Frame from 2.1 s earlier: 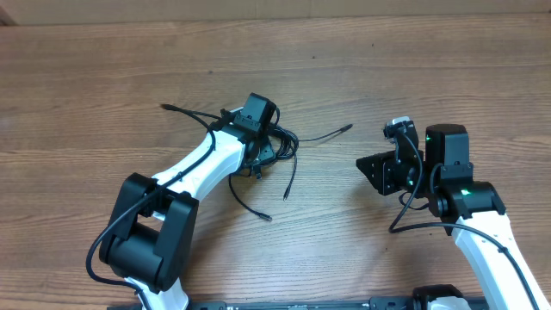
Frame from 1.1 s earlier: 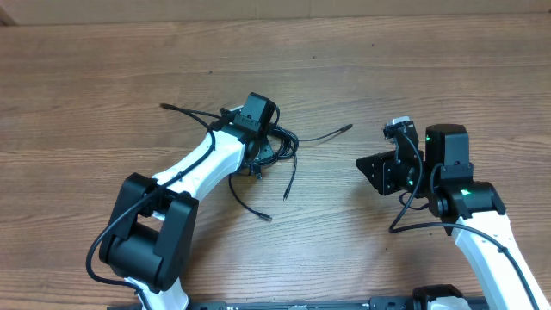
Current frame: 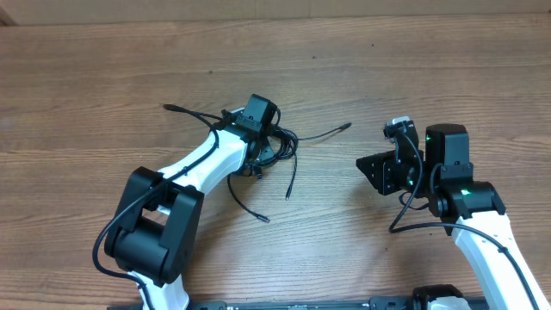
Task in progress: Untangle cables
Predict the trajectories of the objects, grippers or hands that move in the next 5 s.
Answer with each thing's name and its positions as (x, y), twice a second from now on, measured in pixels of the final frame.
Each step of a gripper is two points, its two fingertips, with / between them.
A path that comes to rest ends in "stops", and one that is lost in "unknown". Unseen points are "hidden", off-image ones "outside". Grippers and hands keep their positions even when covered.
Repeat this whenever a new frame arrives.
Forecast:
tangled black cable bundle: (272, 152) (271, 153) (280, 158) (304, 164) (316, 175) (322, 176) (324, 175) (316, 164) (309, 155) (294, 148) (305, 156)
robot's left gripper: (243, 158)/(257, 153) (252, 155)/(253, 155) (265, 144)/(265, 144) (287, 150)/(288, 150) (300, 157)/(300, 157) (306, 156)/(306, 156) (308, 156)/(308, 156) (294, 148)/(294, 148) (280, 147)/(281, 146) (268, 143)/(269, 143) (289, 135)/(289, 135)
robot's right gripper: (359, 162)/(369, 159) (359, 162)/(369, 159) (356, 161)/(363, 158) (338, 163)/(343, 154) (336, 166)/(343, 149) (336, 168)/(345, 151) (343, 159)/(343, 159) (348, 150)/(348, 150) (360, 144)/(360, 144) (363, 140)/(378, 145) (358, 142)/(386, 151)

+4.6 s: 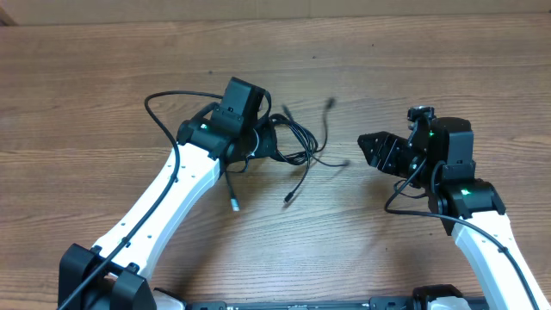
tangled black cable bundle: (291, 147) (309, 158) (327, 170) (326, 169) (315, 160) (311, 156) (317, 167) (323, 175) (328, 183) (333, 187) (337, 187)
robot's left gripper: (267, 141)/(267, 141) (292, 136)/(292, 136) (308, 153)/(308, 153) (307, 153)/(307, 153) (295, 145)/(296, 145) (291, 144)/(291, 144) (303, 154)/(303, 154) (312, 162)/(312, 162) (322, 174)/(322, 174) (329, 170)/(329, 170) (335, 163)/(335, 164)
robot's right gripper: (361, 140)/(381, 146) (357, 144)/(386, 152) (353, 148)/(382, 152) (351, 151)/(379, 155) (350, 156)/(379, 161) (347, 160)/(374, 161) (340, 156)/(367, 149) stops

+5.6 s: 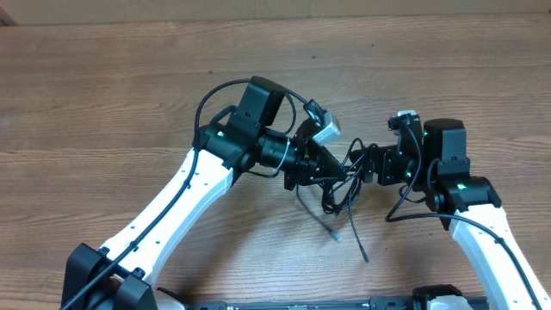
tangled black cable bundle: (342, 189) (350, 180) (353, 173) (358, 171) (361, 171) (361, 172) (362, 174) (343, 163) (319, 150) (337, 146) (344, 149)
robot's left gripper: (345, 176)/(345, 176) (342, 185)/(342, 185) (330, 192)/(330, 192) (332, 195)/(332, 195) (329, 210)/(329, 210) (323, 215)/(323, 215) (323, 216)/(323, 216) (340, 168)/(340, 168) (321, 146)/(321, 146) (335, 141)/(335, 141) (349, 146)/(349, 146)
robot's right gripper: (353, 155)/(386, 150) (382, 150)/(420, 157) (403, 145)/(444, 160) (405, 129)/(445, 149) (413, 126)/(454, 146) (415, 138)/(456, 158) (426, 123)/(466, 145) (360, 149)/(393, 158) (344, 160)/(370, 167) (363, 166)/(397, 177) (350, 160)/(379, 170)

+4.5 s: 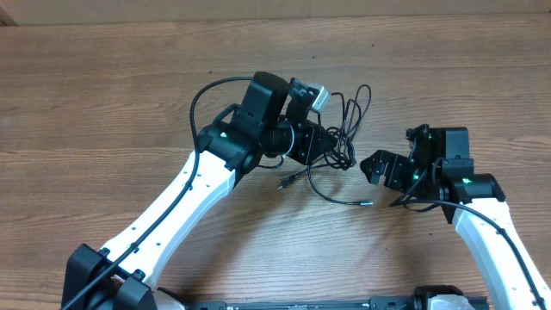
tangled black cable bundle: (337, 146) (344, 149) (348, 154) (354, 155) (328, 164) (351, 157) (356, 152) (341, 142) (322, 141) (314, 153) (322, 156)
robot's left gripper: (335, 141)/(335, 141) (349, 146)/(349, 146) (352, 146)/(353, 146) (359, 145)/(359, 145) (332, 154)/(333, 154) (360, 141)/(360, 141) (341, 143)/(341, 143) (323, 125)/(323, 125) (312, 106)/(312, 106) (299, 104)/(299, 104) (302, 106)/(302, 106)
robot's right gripper: (363, 166)/(397, 177) (350, 160)/(379, 170) (350, 161)/(380, 172) (358, 166)/(391, 178) (353, 165)/(384, 176) (365, 163)/(401, 175) (375, 165)/(412, 177) (348, 173)/(379, 177) (335, 176)/(354, 172) (339, 147)/(360, 126) (341, 146)/(361, 121)

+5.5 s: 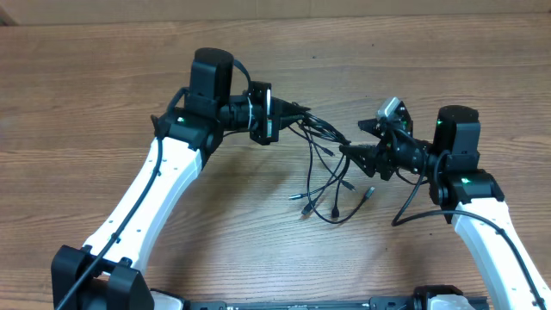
tangled black cable bundle: (327, 158) (329, 160) (328, 160) (328, 159) (327, 160) (326, 171) (325, 181) (322, 182) stops
robot's left gripper: (308, 112)/(309, 111) (314, 118)/(315, 111) (300, 128)/(312, 85) (287, 144)/(313, 135) (295, 136)/(324, 145) (287, 130)/(315, 130) (282, 127)/(302, 139) (272, 114)/(294, 145) (285, 119)/(302, 152) (289, 128)/(296, 143) (286, 127)/(300, 157)
robot's right gripper: (342, 146)/(357, 125) (349, 140)/(349, 140) (351, 145)/(351, 145) (353, 141)/(353, 141) (351, 153)/(351, 153) (344, 159)/(344, 159) (344, 164)/(344, 164) (342, 165)/(342, 165) (340, 167)/(340, 167) stops

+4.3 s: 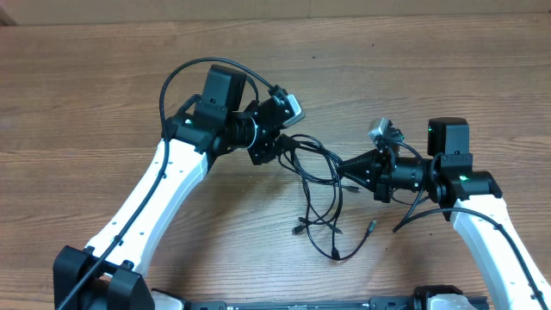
tangled black cable bundle: (320, 183) (320, 183) (320, 183) (319, 183) (318, 183) (318, 182) (318, 176) (318, 170) (326, 175) stops
robot's left gripper: (289, 127)/(297, 144) (286, 126)/(300, 155) (289, 131)/(299, 154) (293, 141)/(295, 145) (295, 142)/(296, 145) (296, 144)/(296, 145) (275, 129)/(275, 129) (265, 128)/(267, 128) (274, 138)/(285, 140) (295, 159)/(309, 162) (301, 160)/(320, 160)
robot's right gripper: (339, 168)/(339, 168) (338, 168)/(338, 168) (336, 169)/(336, 169) (337, 168)/(337, 168) (337, 169)/(337, 169) (337, 169)/(337, 169) (337, 168)/(337, 167) (342, 159)/(343, 159) (341, 154)/(341, 154) stops

